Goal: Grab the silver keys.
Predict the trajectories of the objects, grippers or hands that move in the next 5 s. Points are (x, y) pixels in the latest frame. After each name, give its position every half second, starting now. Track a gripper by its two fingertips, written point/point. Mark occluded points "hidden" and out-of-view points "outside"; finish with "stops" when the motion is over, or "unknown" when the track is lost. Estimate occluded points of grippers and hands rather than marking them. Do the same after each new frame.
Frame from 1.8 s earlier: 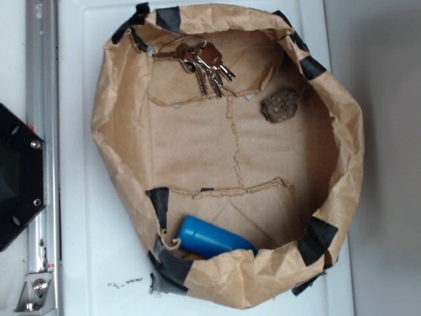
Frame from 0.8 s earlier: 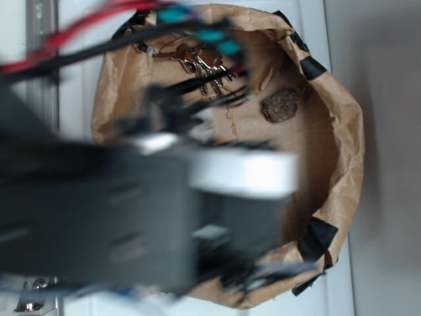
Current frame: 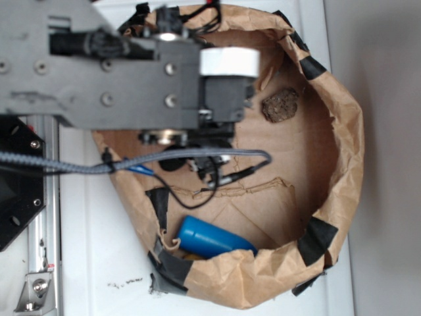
silver keys on a ring: hidden hidden hidden hidden hidden hidden hidden (201, 62) (210, 59) (211, 62) (212, 71)
robot's right gripper: (185, 64)/(212, 128) (176, 64)/(202, 128) (176, 64)/(202, 128) (203, 82)/(233, 136) (203, 53)/(232, 107) (179, 23)/(207, 80) (167, 22)/(193, 78) (164, 18)/(192, 73) (175, 18)/(206, 67) (177, 24)/(208, 70) (184, 36)/(203, 64)

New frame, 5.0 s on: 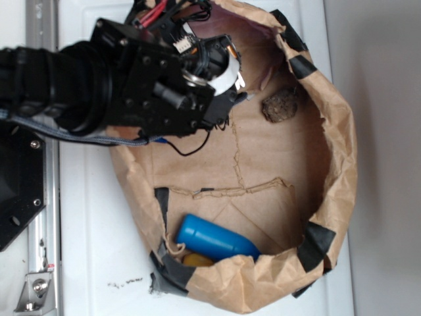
silver keys on a ring: (212, 71) (221, 94) (224, 111) stops
robot's right gripper: (184, 36)/(203, 64) (186, 53)/(195, 68) (183, 61)/(190, 74) (176, 62)/(183, 77) (193, 50)/(201, 66) (190, 35)/(204, 71) (190, 19)/(203, 78) (187, 23)/(197, 82) (190, 35)/(200, 92) (205, 44)/(214, 99) (207, 46)/(216, 101)

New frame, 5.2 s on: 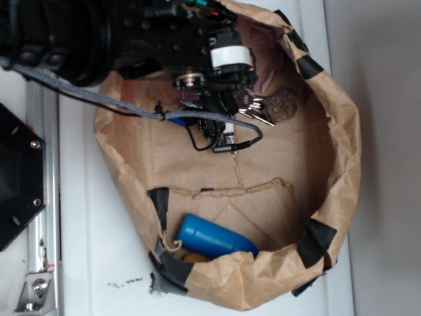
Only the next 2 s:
robot's right gripper: (209, 48)/(218, 101) (211, 61)/(217, 97) (213, 76)/(215, 94) (213, 80)/(215, 95) (205, 80)/(208, 96)

